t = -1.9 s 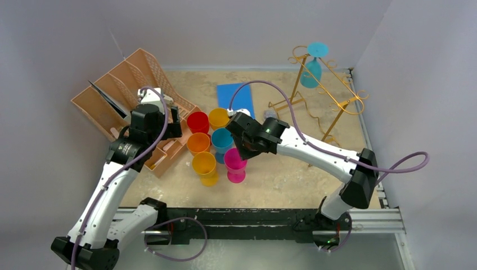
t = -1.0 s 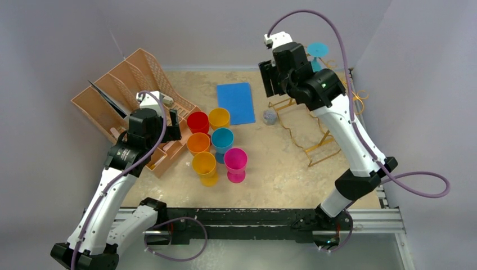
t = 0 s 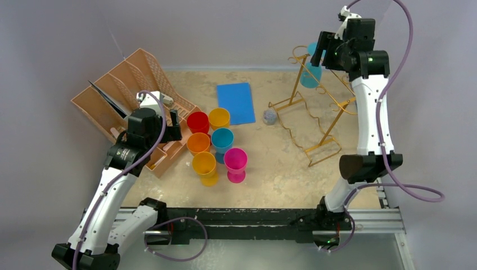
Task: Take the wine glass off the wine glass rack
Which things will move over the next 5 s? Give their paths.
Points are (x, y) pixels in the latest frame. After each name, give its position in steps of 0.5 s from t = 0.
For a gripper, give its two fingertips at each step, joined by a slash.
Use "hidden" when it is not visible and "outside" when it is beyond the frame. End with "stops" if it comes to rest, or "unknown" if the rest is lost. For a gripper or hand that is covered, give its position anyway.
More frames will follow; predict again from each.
light blue wine glass: (313, 66) (313, 66) (314, 67) (318, 66) (325, 64) (330, 61) (333, 60) (336, 60) (338, 58) (342, 56) (340, 52)
robot's right gripper: (312, 60)/(331, 62) (320, 44)/(336, 49) (318, 46)/(328, 51) (323, 46)/(326, 47) (326, 41)/(326, 41) (327, 41)/(327, 41) (330, 38)/(330, 38) (332, 37)/(332, 37) (337, 38)/(337, 38) (344, 34)/(344, 34) (345, 31)/(345, 31)

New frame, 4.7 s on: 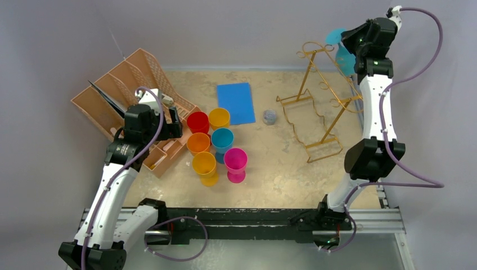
light blue wine glass: (344, 54) (337, 50) (326, 51) (296, 73) (282, 88) (268, 112) (259, 132) (258, 138) (257, 143) (254, 137) (254, 131)
robot's left gripper: (159, 126)/(182, 125) (159, 126)/(182, 125) (158, 126)/(180, 124) (158, 126)/(180, 124) (159, 125)/(181, 124) (193, 121)/(206, 128) (235, 144)/(240, 160) (248, 149)/(250, 159) (251, 156)/(252, 157) (250, 153)/(251, 154) (253, 149)/(253, 150)
robot's right gripper: (345, 33)/(345, 33) (344, 31)/(344, 31) (313, 40)/(313, 40) (282, 84)/(282, 84) (265, 104)/(265, 104) (253, 129)/(253, 128) (252, 143)/(252, 143) (254, 148)/(254, 148) (254, 153)/(255, 151) (264, 162)/(271, 149) (249, 158)/(253, 154)

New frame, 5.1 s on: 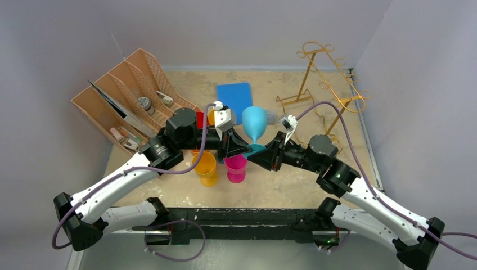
light blue wine glass: (254, 130) (256, 130) (259, 131) (255, 136) (260, 138) (263, 139) (263, 141) (261, 143) (262, 141) (264, 130) (263, 122)
robot's left gripper: (252, 148)/(253, 149) (252, 148)/(252, 149) (249, 145)/(251, 155) (235, 134)/(243, 150) (236, 108)/(245, 124) (254, 106)/(256, 125) (261, 119)/(263, 129) (261, 132)/(261, 133) (260, 135)/(260, 136) (260, 127)/(261, 128) (267, 119)/(267, 120)
robot's right gripper: (248, 156)/(250, 154) (249, 157)/(249, 156) (250, 158)/(250, 158) (250, 166)/(250, 165) (265, 163)/(265, 163) (267, 164)/(267, 163) (267, 165)/(267, 164) (268, 166)/(268, 166) (269, 168)/(268, 163) (269, 172)/(270, 159) (276, 165)/(283, 151)

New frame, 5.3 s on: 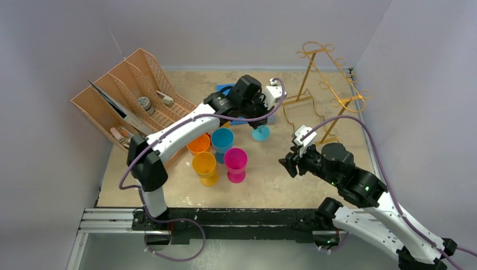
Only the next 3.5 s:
light blue wine glass: (261, 120) (256, 125) (252, 127) stops
robot's left gripper: (266, 122)/(267, 123) (264, 127)/(265, 128) (262, 128)/(263, 129) (259, 127)/(262, 131) (254, 111)/(266, 124) (230, 103)/(248, 120) (166, 95)/(191, 101) (148, 111)/(175, 108)
robot's right gripper: (279, 159)/(289, 148) (282, 161)/(294, 151) (283, 159)/(297, 150) (285, 159)/(301, 150) (282, 164)/(299, 156) (280, 156)/(297, 148) (266, 138)/(286, 130) (266, 137)/(288, 131)

